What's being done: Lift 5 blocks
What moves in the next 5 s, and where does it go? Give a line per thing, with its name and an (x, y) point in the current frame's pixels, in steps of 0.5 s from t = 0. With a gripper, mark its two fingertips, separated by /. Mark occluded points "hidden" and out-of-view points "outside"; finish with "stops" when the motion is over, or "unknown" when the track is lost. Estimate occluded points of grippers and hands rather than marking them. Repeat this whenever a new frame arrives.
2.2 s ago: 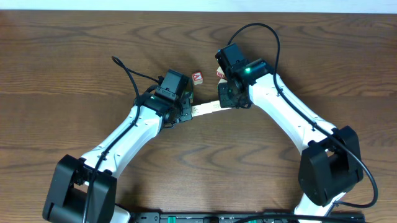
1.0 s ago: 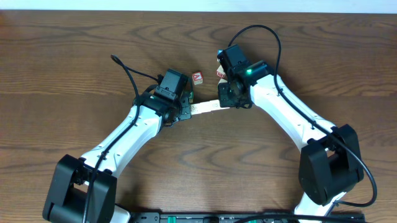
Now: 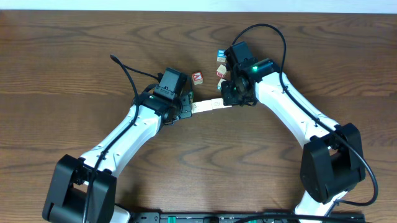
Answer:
white block with oval mark: (187, 108) (187, 110) hidden hidden hidden hidden (189, 117) (184, 116) (185, 116) (188, 117) (191, 117)
white block with yellow side: (197, 107) (197, 108) (197, 109) (197, 111) (197, 113) (197, 115) (197, 117) (192, 118) (194, 118) (197, 118) (199, 118)
white block with red side: (207, 105) (207, 106) (207, 108) (207, 110) (207, 112) (206, 114) (206, 117) (201, 119) (202, 119) (206, 119) (209, 119)
white block with blue side: (216, 103) (216, 104) (217, 106) (217, 107) (217, 110) (216, 113) (215, 116) (210, 120) (212, 121) (215, 121) (218, 121)
white picture block: (226, 102) (226, 102) (227, 104) (227, 106) (226, 109) (225, 112) (225, 116) (219, 122) (220, 123) (224, 122) (227, 123)
robot's left gripper: (186, 108)/(186, 108) (186, 109)/(186, 108) (186, 110)/(187, 110) (186, 112)/(187, 112) (187, 114)/(188, 114) (186, 117)/(187, 117) (186, 116)/(187, 116) (179, 115)/(180, 114) (181, 111)/(182, 111) (182, 115)/(188, 114) (182, 116)/(188, 115)
robot's right gripper: (229, 99)/(229, 99) (229, 100)/(229, 100) (229, 100)/(229, 100) (229, 104)/(229, 104) (228, 107)/(228, 107) (227, 110)/(227, 110) (228, 115)/(228, 115) (223, 121)/(223, 121) (226, 123)/(226, 123) (232, 122)/(232, 122) (232, 120)/(232, 120)

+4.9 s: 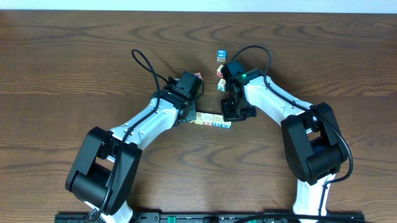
white block with blue side: (218, 121) (218, 124) (218, 125) (219, 124) (220, 121) (222, 118) stops
white picture block: (226, 122) (227, 126) (227, 127) (228, 125) (229, 122) (234, 119) (241, 120) stops
robot's left gripper: (182, 115)/(188, 114) (182, 117)/(189, 116) (182, 117)/(189, 116) (182, 117)/(189, 116) (183, 117)/(190, 117) (183, 118)/(191, 117) (186, 118)/(194, 118) (186, 118)/(193, 117) (163, 108)/(172, 105) (134, 78)/(149, 73) (112, 73)/(135, 68)
robot's right gripper: (232, 120)/(232, 120) (234, 124)/(234, 124) (233, 127)/(239, 126) (235, 123)/(244, 123) (236, 120)/(242, 120) (236, 111)/(246, 112) (239, 116)/(249, 116) (233, 102)/(247, 103) (249, 50)/(278, 52) (266, 31)/(297, 36) (267, 31)/(298, 36)

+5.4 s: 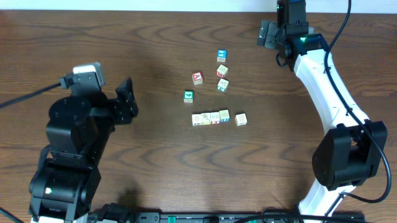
robot's left gripper: (103, 76)/(129, 73) (80, 67)/(114, 71) (91, 116)/(119, 116) (106, 127)/(130, 127) stops
robot's right gripper: (267, 31)/(298, 36) (267, 31)/(298, 36) (267, 31)/(298, 36) (267, 31)/(298, 36) (267, 31)/(298, 36) (267, 36)/(299, 41) (278, 51)/(325, 48) (341, 103)/(396, 100) (303, 122)/(344, 120) (287, 130)/(321, 128) (288, 131)/(322, 130)

